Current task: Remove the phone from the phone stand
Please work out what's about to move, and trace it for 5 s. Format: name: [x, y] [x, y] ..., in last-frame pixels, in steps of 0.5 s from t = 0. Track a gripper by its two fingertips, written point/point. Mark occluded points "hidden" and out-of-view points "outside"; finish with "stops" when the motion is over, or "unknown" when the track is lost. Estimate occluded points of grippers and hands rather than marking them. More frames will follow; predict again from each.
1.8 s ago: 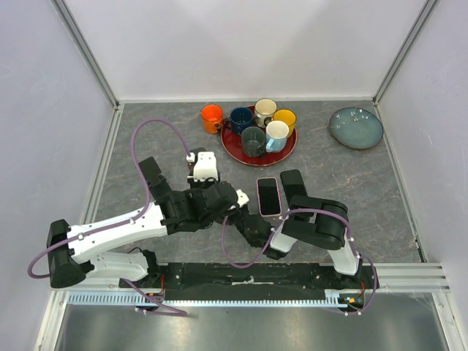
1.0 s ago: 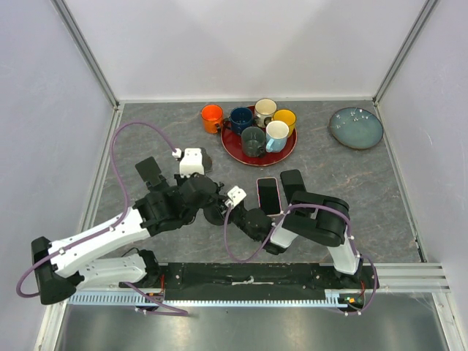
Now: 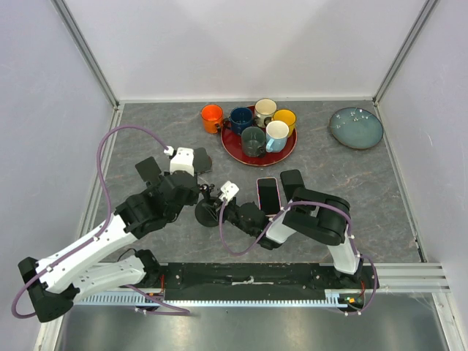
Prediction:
black phone: [194, 186] [189, 180] [189, 179] [192, 178] [191, 179] [204, 166] [212, 158] [211, 159] [210, 160] [207, 162] [204, 165]
black round-base phone stand: [208, 203] [208, 200] [208, 199] [208, 199] [209, 200] [215, 191] [223, 184] [223, 184] [223, 185] stops
robot's left gripper: [189, 183]/[191, 183] [184, 179]/[186, 179] [184, 178]/[186, 178] [189, 178]/[190, 179] [187, 181]/[189, 182] [189, 182]/[203, 183] [186, 175]/[211, 174] [193, 151]/[220, 151] [197, 149]/[215, 151] [210, 154]/[212, 155] [200, 157]/[202, 157]
robot's right gripper: [206, 201]/[208, 199] [206, 198]/[209, 196] [206, 197]/[209, 195] [206, 199]/[209, 196] [207, 200]/[209, 197] [214, 193]/[217, 190] [222, 184]/[226, 182] [221, 185]/[224, 183] stops

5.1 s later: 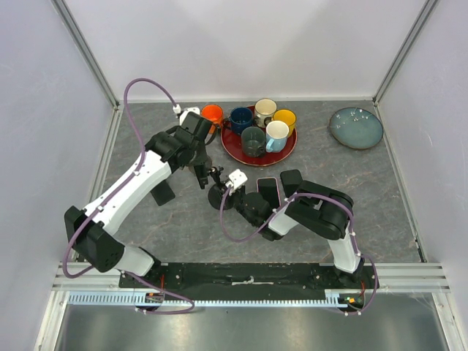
black phone: [200, 167] [198, 172] [186, 171] [178, 184] [184, 196] [194, 200] [200, 201] [200, 200] [200, 199] [202, 196] [208, 193]
black round-base phone stand: [219, 186] [220, 186] [220, 186] [222, 187] [238, 192] [303, 178] [346, 171] [355, 177] [354, 180] stops
robot's left gripper: [196, 158]/[198, 157] [200, 165]/[202, 165] [190, 165]/[192, 165] [179, 175]/[181, 175] [185, 187]/[186, 187] [201, 196]/[203, 196] [202, 191]/[204, 191] [201, 192]/[202, 192] [200, 190]/[202, 190] [202, 186]/[204, 187] [209, 179]/[211, 179]
robot's right gripper: [217, 186]/[220, 183] [218, 187]/[221, 185] [218, 187]/[221, 185] [220, 188]/[223, 185] [235, 193]/[238, 190] [289, 171]/[293, 170] [351, 178]/[355, 181] [357, 179]/[360, 181] [354, 173]/[371, 185] [353, 152]/[376, 166] [268, 175]/[290, 166]

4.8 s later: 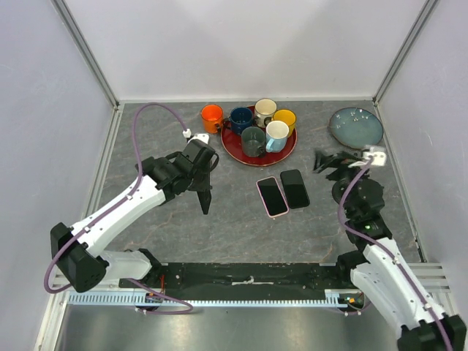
black phone: [204, 193] [213, 192] [218, 193] [217, 195] [218, 196] [234, 191] [241, 194] stops
robot's left gripper: [204, 183]/[206, 183] [214, 179]/[215, 179] [218, 183]/[219, 182] [216, 182]/[217, 182] [178, 163]/[202, 158] [136, 163]/[162, 157] [126, 168]/[152, 162] [121, 170]/[146, 163] [118, 170]/[144, 160] [109, 174]/[136, 163] [86, 178]/[111, 166]
robot's right gripper: [316, 148]/[340, 151] [235, 209]/[254, 191] [205, 211]/[225, 194] [219, 193]/[220, 192] [217, 197]/[219, 196] [234, 197]/[235, 196] [237, 199]/[239, 199] [236, 200]/[250, 201] [245, 197]/[265, 192] [302, 140]/[332, 141] [368, 150]/[400, 160]

